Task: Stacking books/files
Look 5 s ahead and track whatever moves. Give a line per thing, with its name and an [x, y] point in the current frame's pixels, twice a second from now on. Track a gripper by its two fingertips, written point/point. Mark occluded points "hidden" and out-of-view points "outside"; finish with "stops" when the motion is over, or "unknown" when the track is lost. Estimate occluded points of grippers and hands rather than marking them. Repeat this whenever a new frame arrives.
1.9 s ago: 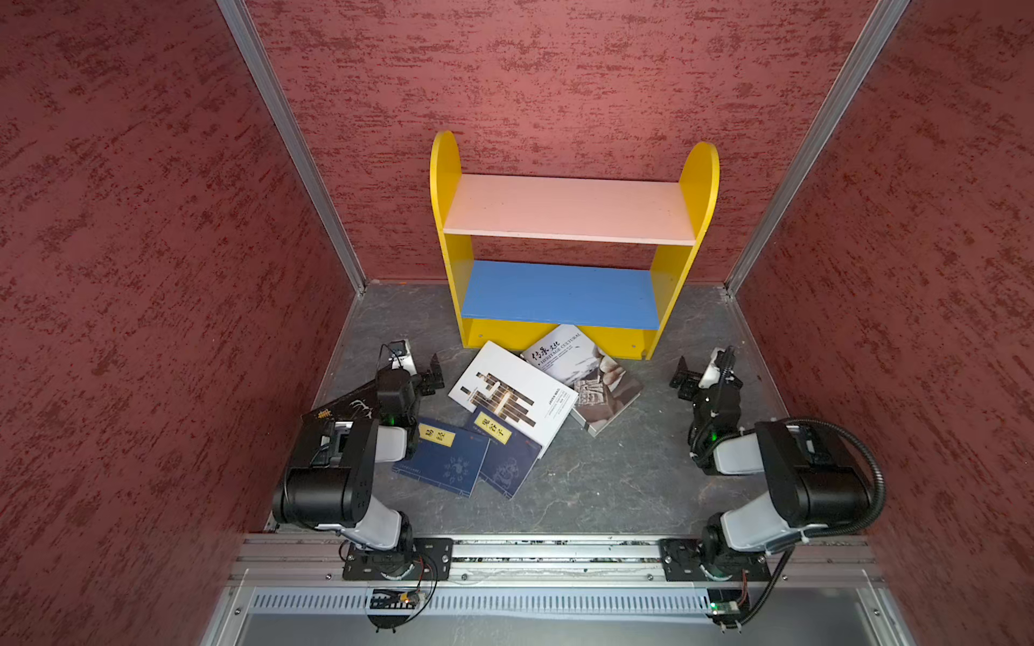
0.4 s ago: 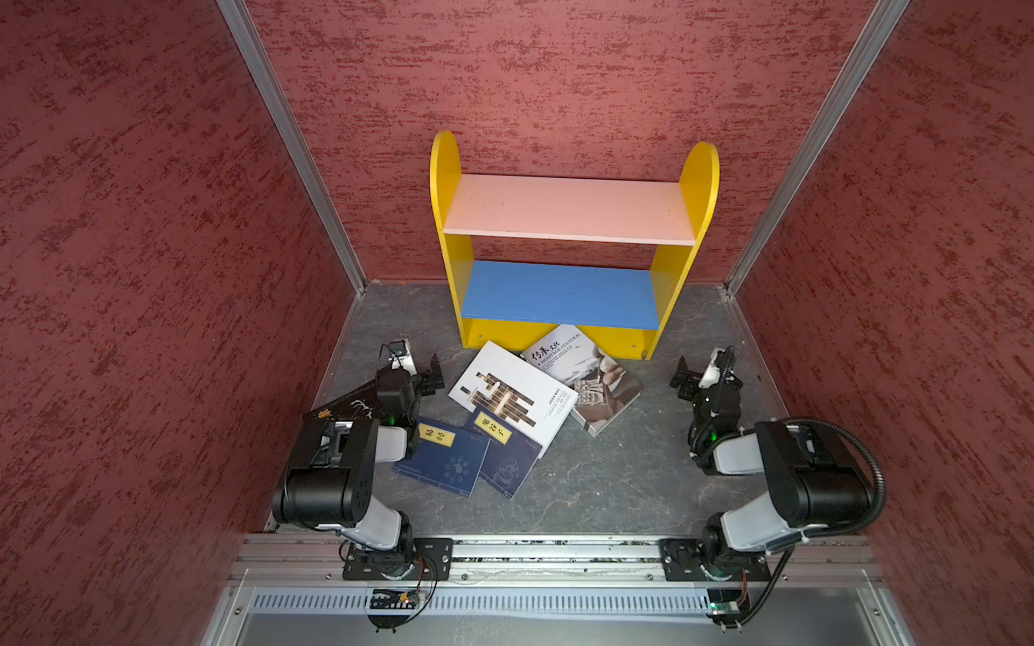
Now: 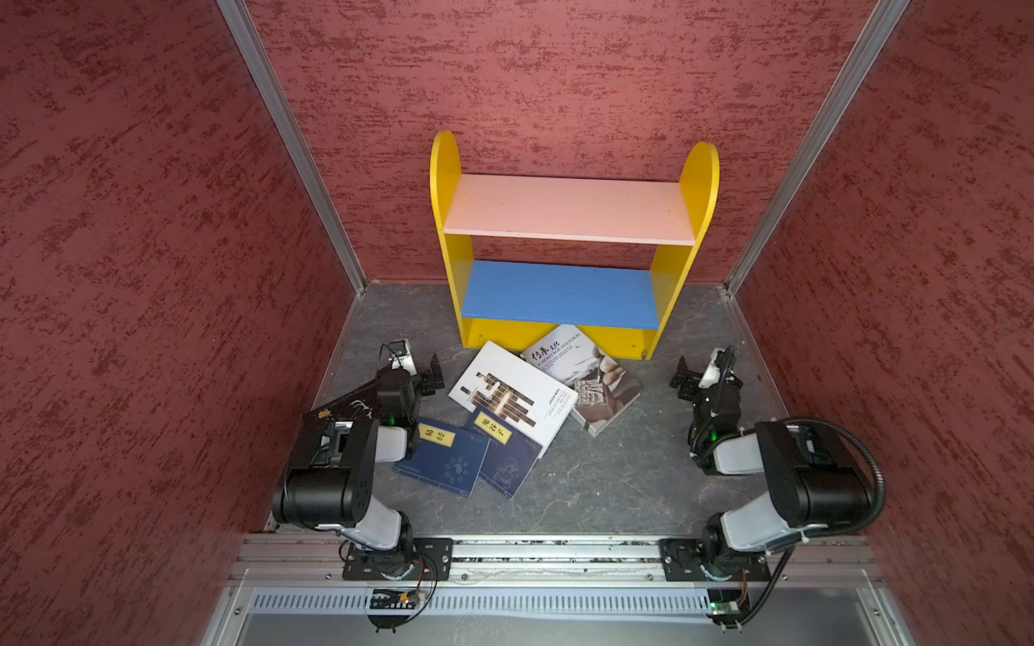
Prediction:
robot's left gripper: [397, 362]/[435, 357] [399, 362]/[437, 357] [462, 313]/[503, 314] [490, 325]/[521, 312] [445, 352]/[467, 324] [455, 386]/[487, 370] [452, 384]/[483, 372] [456, 386]/[485, 373] [466, 387]/[492, 372] stops
robot's right gripper: [683, 358]/[722, 369] [691, 329]/[732, 338] [674, 303]/[693, 324] [633, 302]/[642, 326] [624, 311]/[646, 334] [572, 381]/[601, 395] [551, 414]/[580, 429] [541, 417]/[566, 432] [542, 414]/[557, 424] [551, 397]/[558, 402] [549, 387]/[556, 394]

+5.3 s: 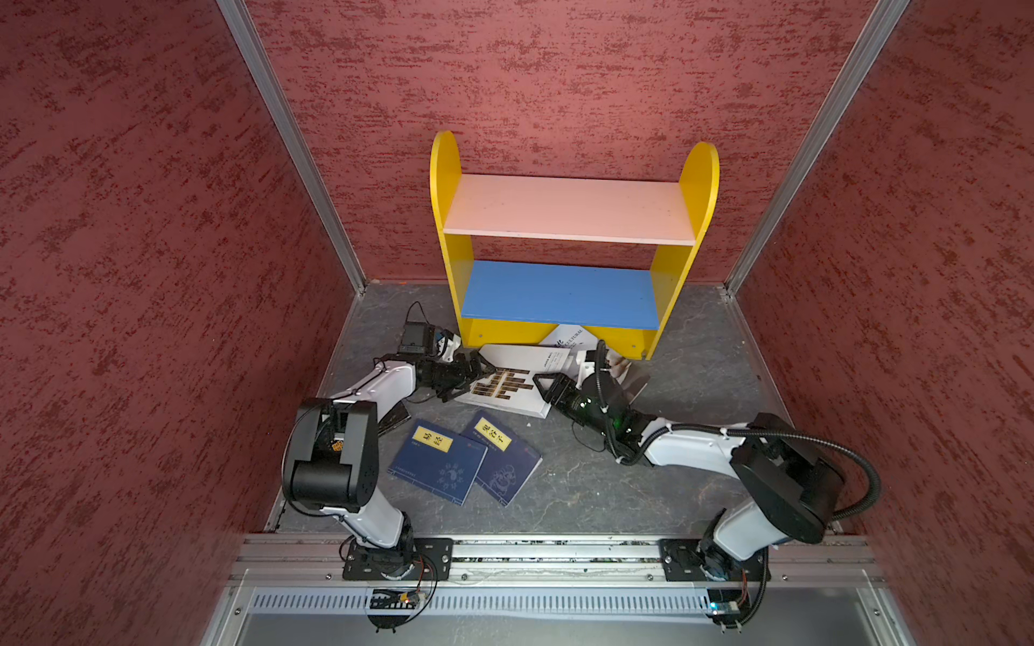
white book with brown stripe pattern: [515, 380] [529, 370] [555, 356] [565, 342] [577, 324] [580, 321] [579, 324] [580, 319] [588, 306] [604, 300] [606, 293]
robot's left gripper: [471, 388]/[496, 371] [467, 382]/[489, 362] [463, 343]/[478, 319] [484, 340]/[499, 315] [516, 352]/[533, 331] [525, 337]/[531, 322] [527, 328]/[530, 317] [529, 318]/[531, 312] [536, 294]/[538, 288] [559, 296]/[562, 289] [562, 287]/[566, 280]
robot's right gripper: [534, 378]/[545, 388] [551, 381]/[556, 385] [600, 358]/[604, 363] [602, 339]/[604, 345] [622, 313]/[622, 318] [627, 320]/[625, 326] [626, 324]/[623, 330] [628, 310]/[622, 331] [643, 301]/[649, 325] [667, 306]/[684, 329] [670, 310]/[689, 332]

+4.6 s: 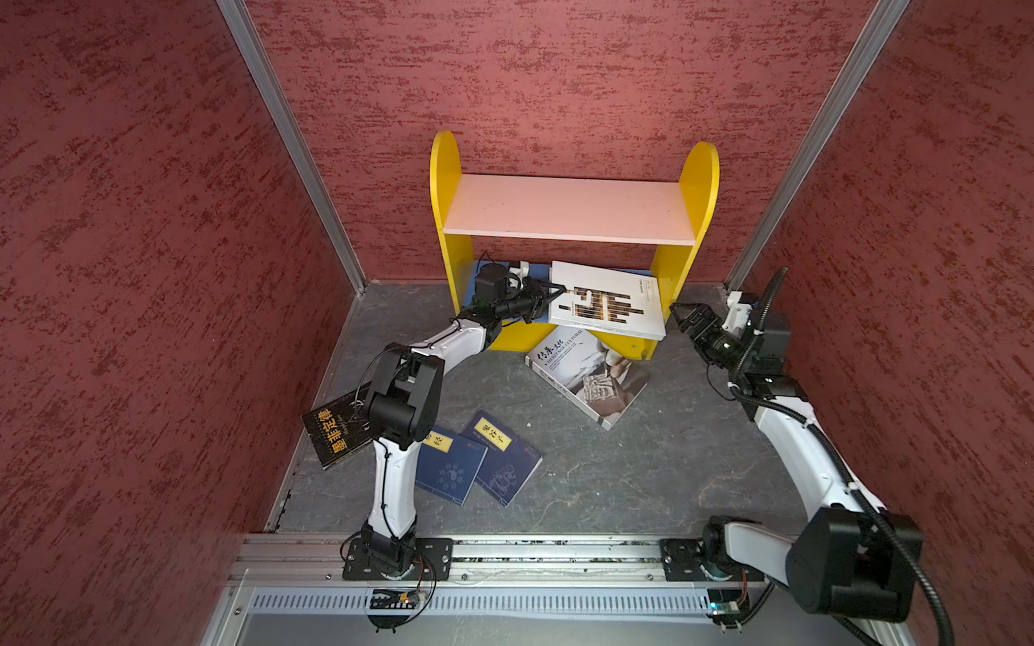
robot's left gripper: [562, 294]/[565, 288] [563, 283]/[567, 276] [561, 290]/[567, 278] [541, 294]/[561, 272] [541, 306]/[568, 288] [549, 309]/[574, 290] stops
robot's right gripper: [672, 306]/[689, 328] [669, 309]/[688, 331] [659, 302]/[678, 322] [650, 304]/[670, 324] [650, 310]/[672, 327] [647, 332]/[670, 349] [645, 329]/[665, 348] stops

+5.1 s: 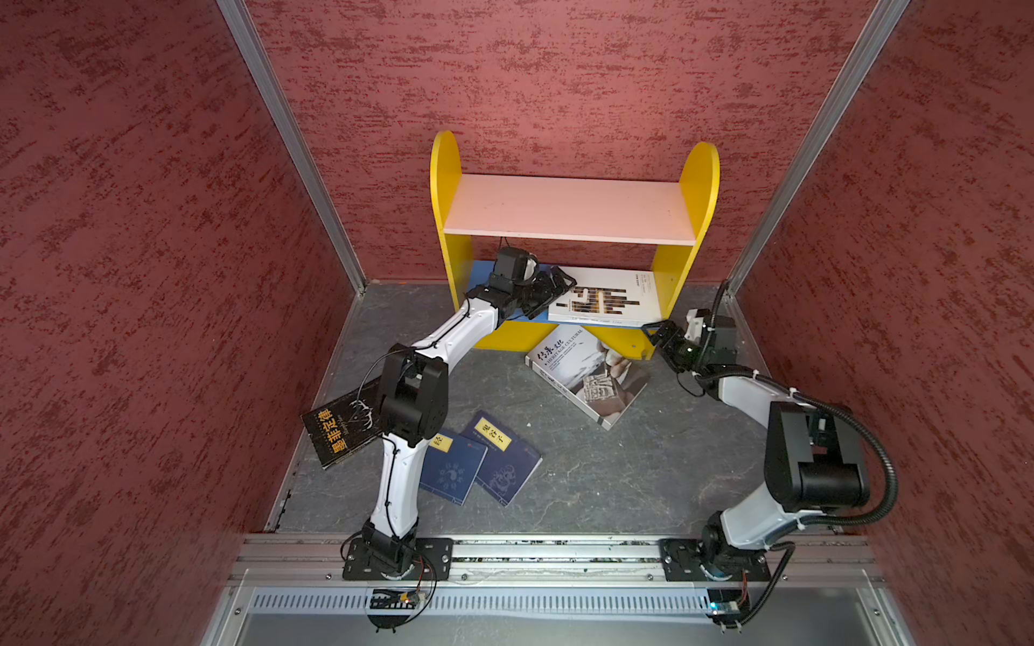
robot's left gripper: [552, 301]/[576, 282] [552, 300]/[576, 281] [544, 302]/[570, 284] [531, 309]/[558, 292] [519, 356]/[547, 336] [520, 374]/[540, 348] [513, 363]/[530, 339] [518, 361]/[539, 344] [519, 359]/[538, 344] [524, 357]/[539, 342] [547, 376]/[568, 365]
robot's right gripper: [644, 326]/[658, 346] [645, 323]/[659, 342] [645, 323]/[660, 342] [647, 322]/[664, 343] [648, 345]/[665, 367] [637, 373]/[652, 395] [643, 384]/[656, 410] [639, 393]/[649, 422] [634, 391]/[645, 420] [627, 389]/[637, 419] [634, 384]/[651, 414]

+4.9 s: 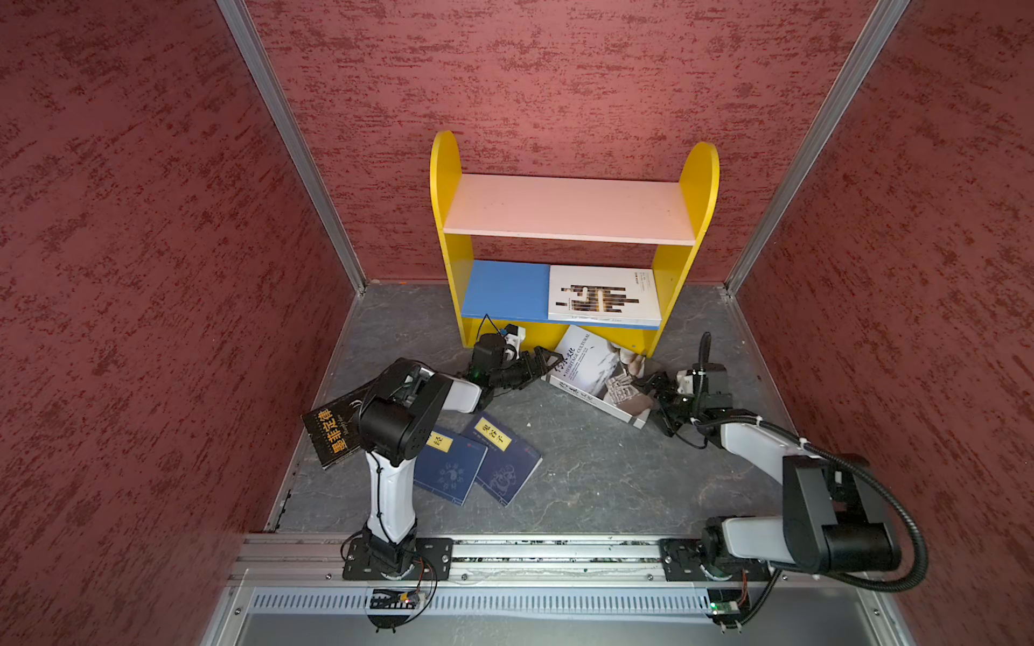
thick grey book with photo cover: [606, 376] [609, 388] [609, 388] [603, 384] [598, 381] [593, 378] [593, 379] [586, 381] [578, 332] [579, 287] [592, 272]
robot's left gripper: [544, 371]/[563, 359] [535, 384]/[562, 375] [538, 386]/[565, 371] [554, 386]/[580, 372] [557, 376]/[574, 356] [555, 375]/[571, 357] [561, 378]/[571, 370] [553, 383]/[563, 375] [528, 334]/[534, 324] [542, 293]/[545, 283] [555, 278]/[559, 268]
robot's right gripper: [630, 383]/[645, 413] [647, 385]/[670, 412] [642, 384]/[663, 408] [639, 380]/[654, 396] [630, 377]/[643, 392] [625, 378]/[637, 393] [624, 382]/[635, 400] [631, 367]/[645, 389] [651, 336]/[667, 357] [651, 314]/[667, 335] [650, 302]/[666, 323]

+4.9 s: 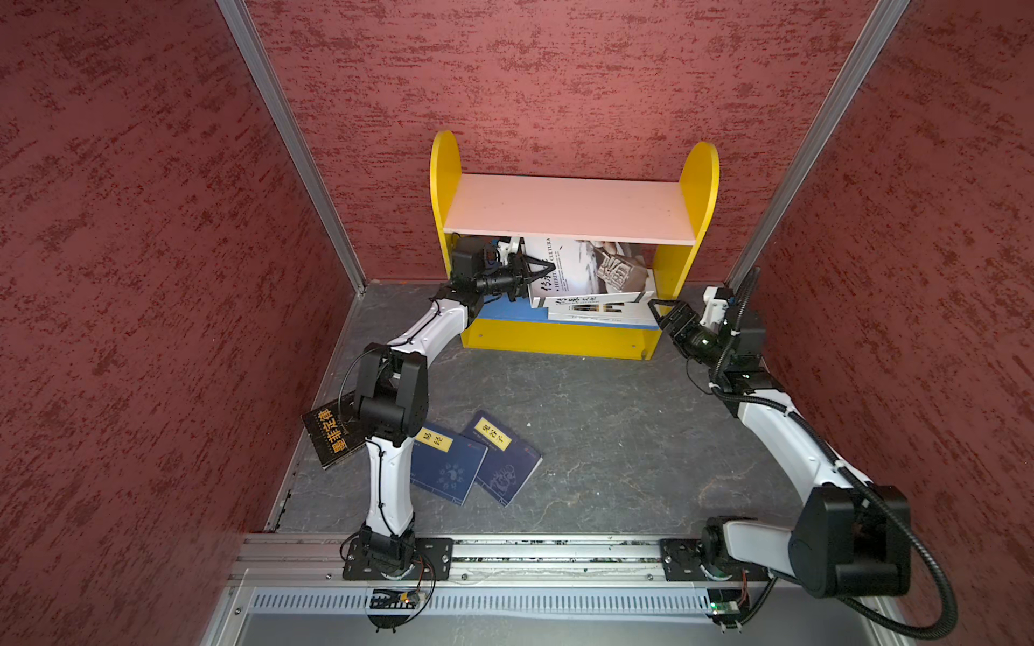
robot's left gripper: [551, 277]/[555, 268] [566, 281]/[570, 272] [565, 281]/[570, 271] [571, 282]/[575, 272] [570, 284]/[576, 271] [550, 287]/[567, 264] [533, 296]/[560, 278] [540, 300]/[569, 284] [527, 301]/[558, 285] [544, 286]/[574, 272] [556, 282]/[584, 270]

